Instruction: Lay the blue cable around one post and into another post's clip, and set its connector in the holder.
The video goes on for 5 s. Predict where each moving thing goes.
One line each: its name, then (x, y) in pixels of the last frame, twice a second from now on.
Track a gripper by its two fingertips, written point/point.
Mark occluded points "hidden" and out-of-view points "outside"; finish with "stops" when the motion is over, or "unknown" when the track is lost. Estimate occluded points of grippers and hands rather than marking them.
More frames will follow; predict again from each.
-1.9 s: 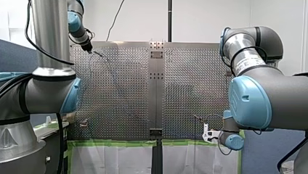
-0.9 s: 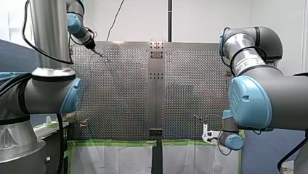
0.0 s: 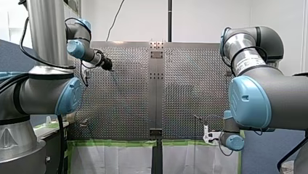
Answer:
left gripper: (112, 72)/(114, 70) (115, 66)/(117, 64) (116, 70)/(118, 69) (118, 75)/(120, 73) (119, 79)/(121, 78) (125, 90)/(127, 88) (131, 99)/(133, 97) (140, 107)/(142, 105) (152, 115)/(153, 113) (157, 111)/(159, 109) (160, 112)/(162, 110)
right gripper: (205, 136)/(205, 133) (208, 133)/(208, 130) (208, 132)/(208, 129) (207, 131)/(207, 128) (206, 130)/(206, 127) stops

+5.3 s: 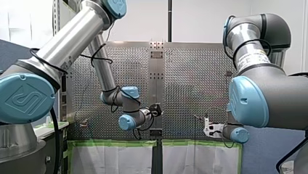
left gripper: (161, 114)/(163, 112) (162, 117)/(163, 115) (161, 117)/(163, 115) (162, 117)/(163, 116) (162, 118)/(164, 116) (163, 118)/(165, 117) (167, 123)/(168, 121) (173, 130)/(174, 128) (176, 137)/(177, 135) (177, 136)/(179, 134) (180, 132)/(182, 130)
right gripper: (205, 130)/(205, 127) (208, 130)/(208, 127) (209, 130)/(209, 127) (208, 128)/(208, 125) (208, 122)/(208, 119) (208, 120)/(208, 117) (207, 120)/(207, 117) stops

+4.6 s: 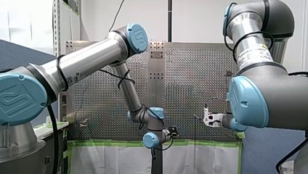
left gripper: (178, 135)/(179, 133) (181, 131)/(182, 129) (183, 127)/(185, 125) (183, 128)/(184, 126) (179, 130)/(180, 128) stops

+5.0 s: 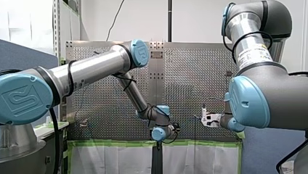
left gripper: (180, 130)/(181, 128) (182, 130)/(184, 129) (188, 130)/(189, 128) (193, 128)/(195, 126) (194, 127)/(196, 125) (192, 126)/(193, 124) (190, 126)/(191, 124) (190, 125)/(192, 123) (190, 125)/(192, 124) (189, 124)/(190, 123) (188, 124)/(190, 122)
right gripper: (202, 121)/(202, 118) (203, 122)/(203, 119) (205, 124)/(205, 121) (207, 125)/(207, 122) (210, 125)/(210, 122) (211, 125)/(211, 122) (213, 125)/(213, 122) (214, 125)/(214, 122) (216, 124)/(216, 122) stops

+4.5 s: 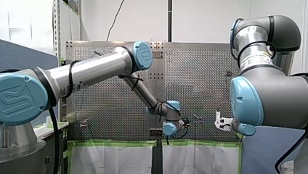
left gripper: (189, 124)/(190, 123) (188, 124)/(190, 122) (188, 123)/(189, 121) (187, 122)/(189, 120) (188, 122)/(189, 120) (188, 123)/(190, 121) (191, 123)/(192, 121) (198, 122)/(200, 120) (200, 121)/(202, 119) (198, 122)/(200, 118) (197, 122)/(198, 118)

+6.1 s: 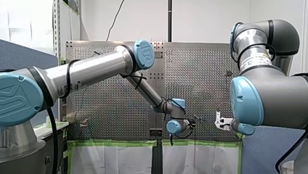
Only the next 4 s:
left gripper: (195, 123)/(196, 118) (192, 115)/(193, 110) (189, 107)/(189, 102) (186, 99)/(186, 95) (177, 92)/(177, 87) (170, 88)/(171, 83) (164, 82)/(165, 77) (158, 80)/(159, 75) (153, 92)/(153, 87)

